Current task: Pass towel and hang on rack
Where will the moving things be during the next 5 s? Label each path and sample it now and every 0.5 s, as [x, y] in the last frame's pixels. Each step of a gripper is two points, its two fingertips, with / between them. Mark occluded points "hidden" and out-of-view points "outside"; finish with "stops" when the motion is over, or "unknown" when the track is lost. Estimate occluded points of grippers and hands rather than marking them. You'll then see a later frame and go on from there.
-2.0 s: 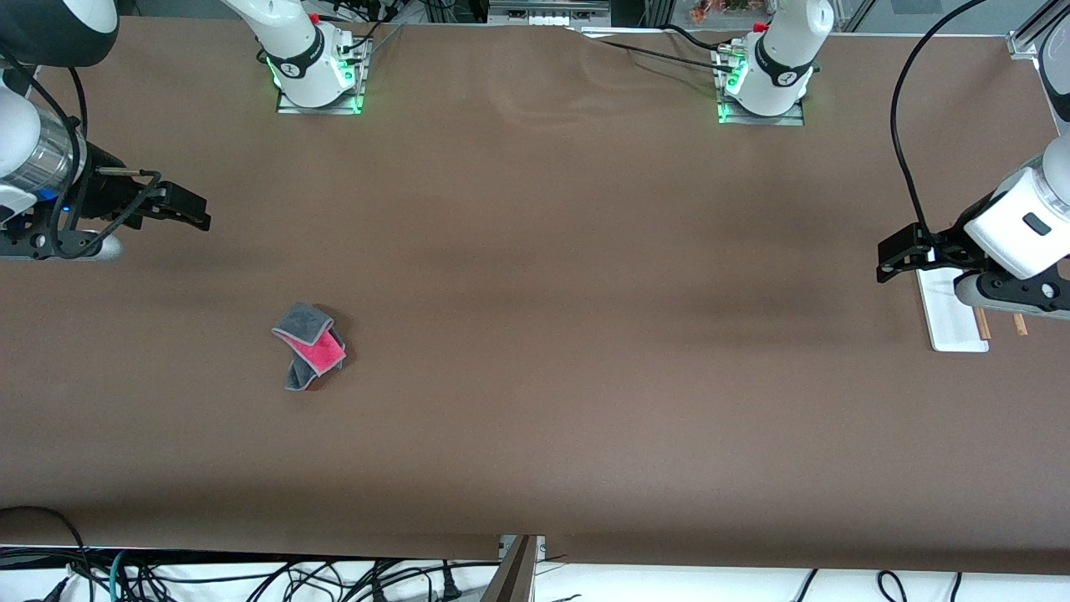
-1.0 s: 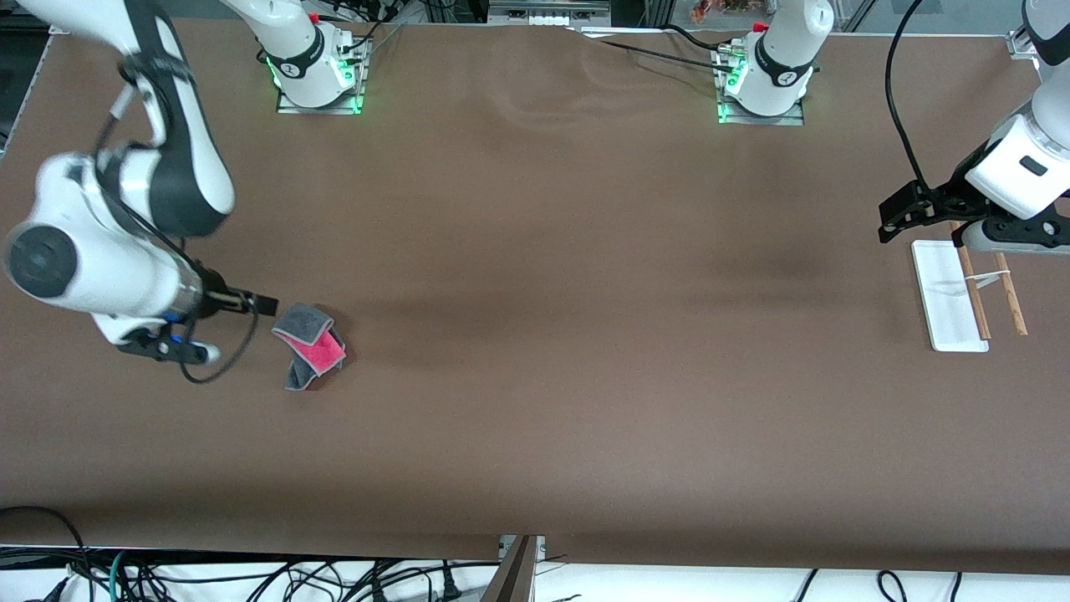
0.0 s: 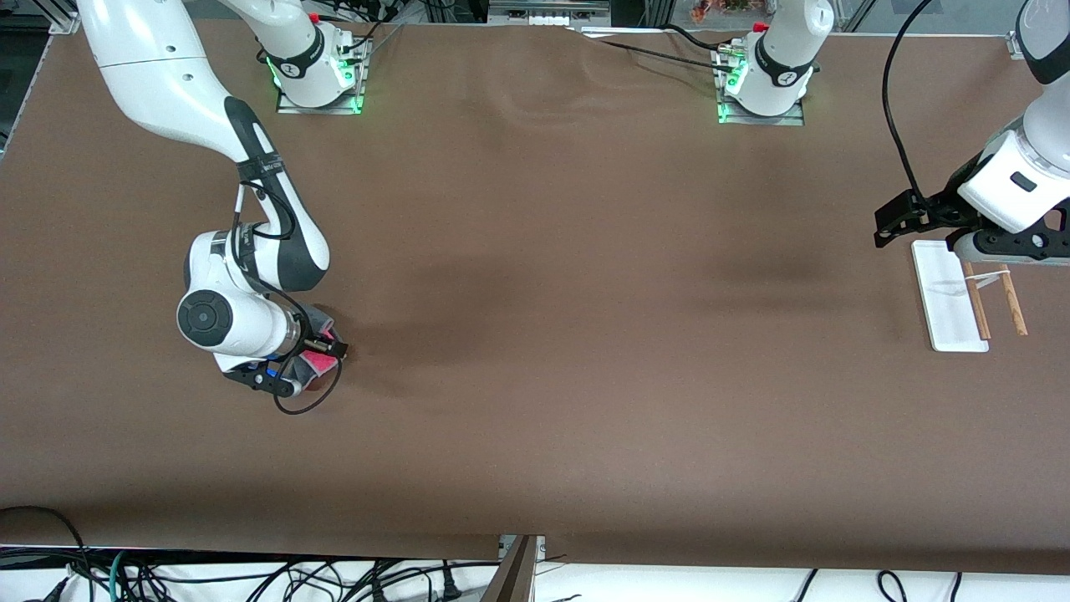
gray and pink towel: [311, 346] [311, 346] [313, 348] [319, 349] [385, 326] [503, 294] [553, 291] [650, 273] [639, 270] stops
robot's left gripper: [879, 241]/[944, 243] [880, 241]/[945, 244] [880, 241]/[946, 244] [881, 241]/[946, 244] [881, 241]/[947, 244] [881, 241]/[946, 244] [863, 241]/[925, 246] [793, 240]/[840, 262] [734, 237]/[757, 281] [675, 255]/[687, 307] [655, 264]/[665, 316]
robot's right gripper: [298, 334]/[337, 347] [304, 336]/[326, 343] [314, 338]/[315, 338] [317, 328]/[318, 328] [364, 308]/[364, 308] [463, 269]/[463, 269] [558, 239]/[558, 240] [635, 214]/[635, 215] [656, 206]/[656, 207] stops

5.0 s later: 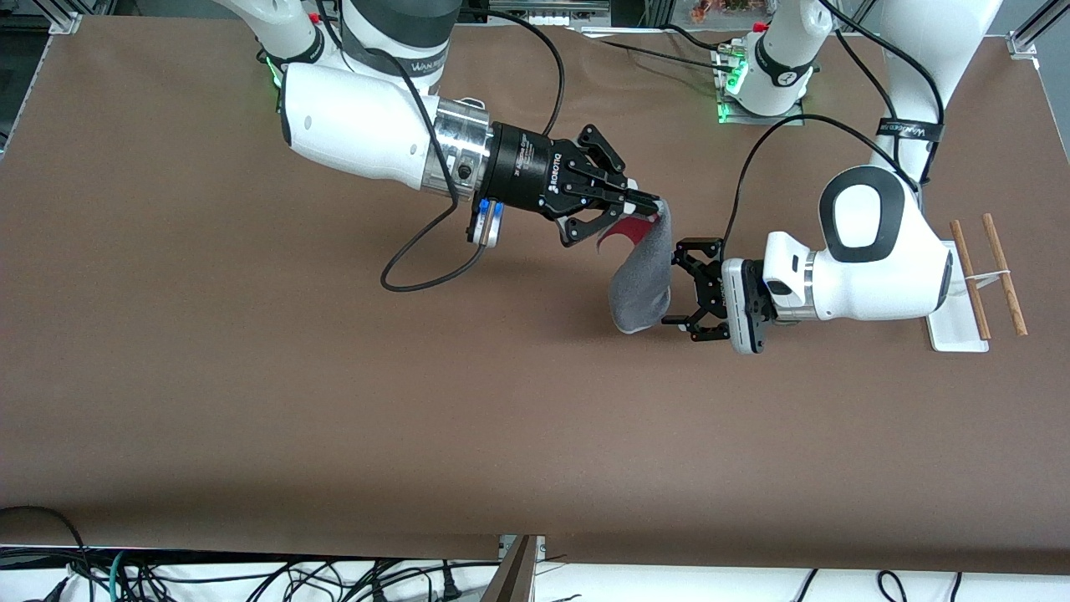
gray and pink towel: [640, 271] [634, 266] [620, 283] [625, 313] [697, 316] [802, 300] [907, 284] [951, 278] [970, 276] stops
robot's left gripper: [654, 265]/[664, 317] [643, 282]/[646, 306] [636, 290]/[636, 293] [641, 294]/[641, 296] [730, 303]/[730, 305] [861, 280]/[862, 281] [971, 247]/[972, 249] [1033, 237]/[1033, 239] [1057, 254]/[1057, 256] [1059, 268]/[1060, 270] [1055, 268]/[1057, 276]
robot's right gripper: [656, 206]/[656, 207] [656, 205]/[656, 206] [656, 203]/[656, 209] [633, 193]/[624, 256] [531, 248]/[526, 316] [402, 255]/[421, 305] [250, 224]/[295, 243] [157, 223]/[215, 227] [159, 228]/[221, 230] [148, 229]/[212, 232] [144, 242]/[209, 245]

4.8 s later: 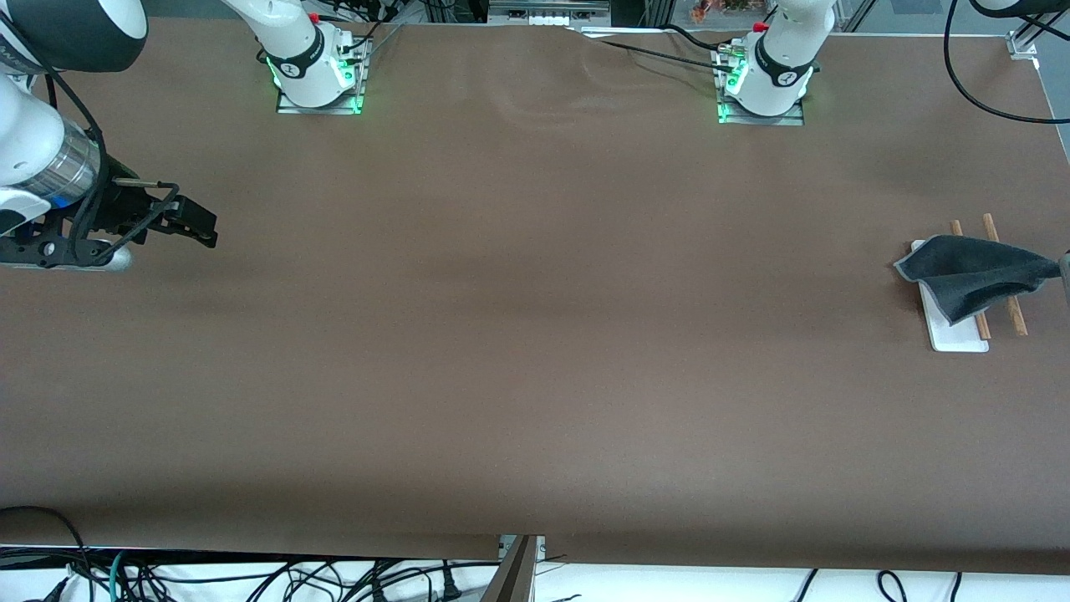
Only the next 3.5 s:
robot's left gripper: [1059, 269]/[1059, 271] [1050, 260]/[1058, 289] outside outside [1000, 269]/[1054, 300] [913, 258]/[976, 260] [874, 241]/[937, 242] [880, 242]/[942, 241]

